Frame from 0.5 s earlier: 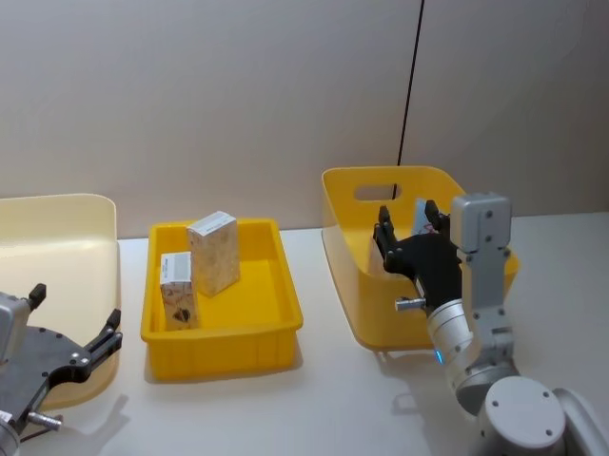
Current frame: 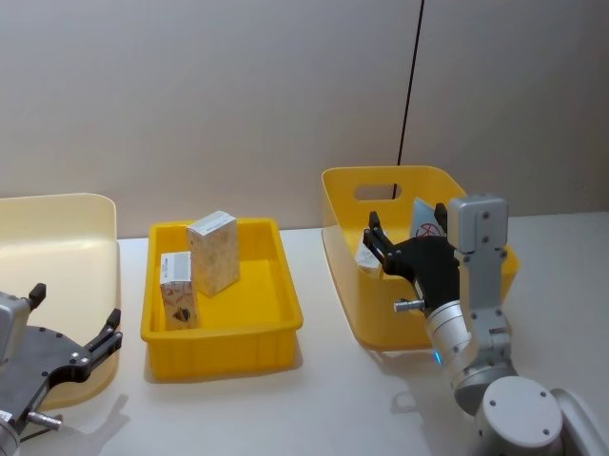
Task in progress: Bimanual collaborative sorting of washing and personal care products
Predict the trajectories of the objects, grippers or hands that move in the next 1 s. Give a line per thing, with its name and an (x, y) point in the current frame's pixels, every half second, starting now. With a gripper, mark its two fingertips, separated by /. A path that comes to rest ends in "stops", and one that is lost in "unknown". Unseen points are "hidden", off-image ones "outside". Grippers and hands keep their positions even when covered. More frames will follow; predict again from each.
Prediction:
right gripper: (373, 213)/(441, 204) (355, 207)/(420, 196) (335, 204)/(398, 188)

